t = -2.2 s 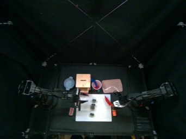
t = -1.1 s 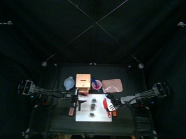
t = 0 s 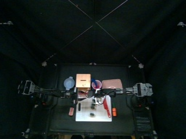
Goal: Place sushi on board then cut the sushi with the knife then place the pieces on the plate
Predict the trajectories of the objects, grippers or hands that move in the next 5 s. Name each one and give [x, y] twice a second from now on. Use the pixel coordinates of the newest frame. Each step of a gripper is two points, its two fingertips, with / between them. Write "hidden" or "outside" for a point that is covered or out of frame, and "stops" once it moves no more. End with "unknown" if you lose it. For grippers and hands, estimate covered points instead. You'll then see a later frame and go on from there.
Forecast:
dark green sushi piece: [94, 101] [94, 101] [94, 101] [98, 100] [102, 95] [106, 89] [107, 86] [106, 87] stops
left gripper: [87, 93]/[86, 98] [85, 93]/[84, 98] [83, 92]/[82, 97] stops
right gripper: [95, 104]/[93, 100] [94, 104]/[93, 100] [94, 103]/[93, 100] [98, 102]/[97, 99] [102, 97]/[101, 93] [106, 91]/[105, 87] [107, 88]/[105, 85] [106, 89]/[104, 85] [105, 89]/[103, 85] [101, 98]/[99, 94] [97, 109]/[95, 106]

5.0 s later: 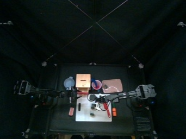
dark green sushi piece: [93, 105] [93, 105] [94, 105] [94, 104] [101, 101] [111, 94] [112, 87] [111, 86] stops
right gripper: [97, 109]/[95, 106] [94, 108]/[92, 105] [94, 107]/[93, 104] [95, 106]/[94, 103] [102, 103]/[100, 100] [111, 96]/[110, 93] [112, 89]/[111, 86] [110, 89]/[109, 85] [108, 92]/[106, 89] [103, 103]/[101, 100] [96, 111]/[94, 107]

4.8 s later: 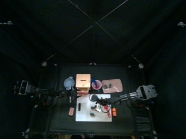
dark green sushi piece: [92, 108] [92, 108] [93, 108] [106, 100] [112, 88] [113, 86] stops
right gripper: [97, 111]/[95, 107] [93, 111]/[92, 107] [93, 110]/[92, 107] [107, 102]/[105, 98] [112, 90]/[111, 86] [112, 88]/[111, 85] [111, 88]/[111, 84] [112, 88]/[111, 84] [105, 100]/[103, 97] [95, 112]/[93, 108] [96, 112]/[94, 108]

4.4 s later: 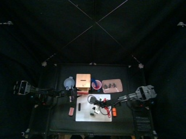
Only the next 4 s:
dark green sushi piece: [92, 115] [94, 113] [95, 111] [97, 109] [114, 95] [118, 86] stops
right gripper: [95, 112]/[92, 109] [96, 112]/[94, 108] [97, 111]/[95, 108] [98, 111]/[96, 107] [114, 97]/[112, 93] [117, 88]/[117, 85] [117, 88]/[116, 84] [117, 87]/[117, 84] [118, 87]/[117, 83]

